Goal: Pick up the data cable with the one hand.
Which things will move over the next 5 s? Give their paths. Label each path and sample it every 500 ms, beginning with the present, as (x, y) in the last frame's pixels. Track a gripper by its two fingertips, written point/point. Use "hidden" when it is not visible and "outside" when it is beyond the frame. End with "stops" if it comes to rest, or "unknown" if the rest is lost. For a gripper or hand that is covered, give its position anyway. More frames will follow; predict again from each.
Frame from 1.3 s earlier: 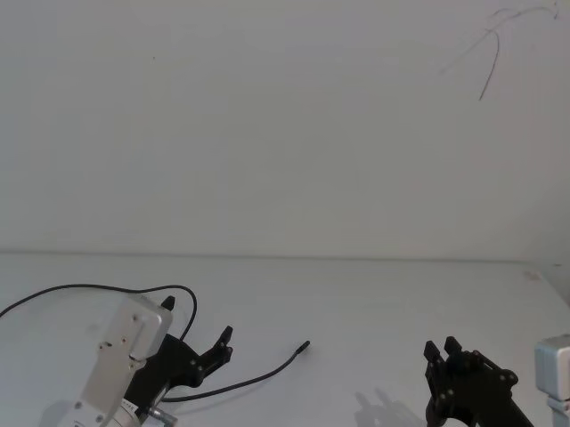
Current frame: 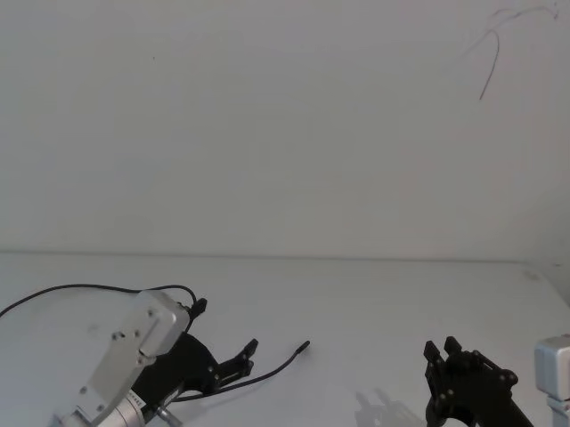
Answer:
black data cable: (165, 336) (165, 336) (165, 336) (165, 336) (166, 336) (163, 335) (160, 333) (160, 329) (165, 332) (166, 343) (164, 355)
black electric screwdriver: (439, 405) (439, 405) (439, 405) (439, 405) (439, 405) (439, 405) (439, 405) (439, 405) (439, 405) (436, 401) (432, 395)
robot's left gripper: (208, 300)/(256, 342) (224, 333)/(263, 381) (234, 347)/(271, 394) (252, 347)/(288, 394) (246, 349)/(282, 394) (249, 357)/(273, 386) (254, 367)/(262, 377) (255, 364)/(257, 367) (257, 363)/(259, 366) (234, 389)/(236, 392) (206, 410)/(207, 414)

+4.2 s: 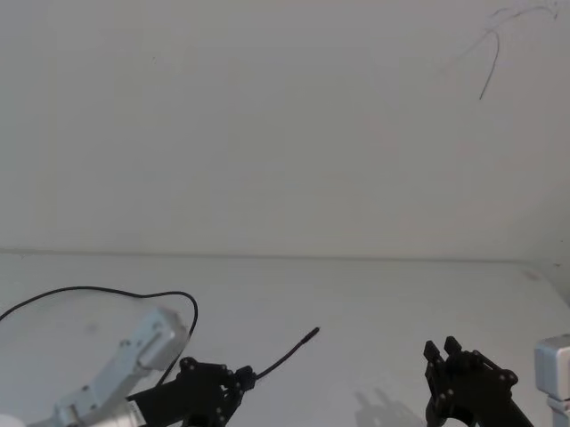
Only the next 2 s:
black data cable: (167, 335) (165, 347) (163, 359) stops
black electric screwdriver: (439, 405) (435, 399) (430, 392) (388, 358) (362, 338)
robot's left gripper: (254, 371)/(256, 374) (219, 401)/(220, 405) (200, 414)/(201, 417) (194, 417)/(195, 421) (192, 418)/(193, 422)
robot's right gripper: (428, 345)/(443, 341) (428, 345)/(443, 341) (421, 332)/(436, 329) (384, 291)/(399, 287) (352, 270)/(367, 266)

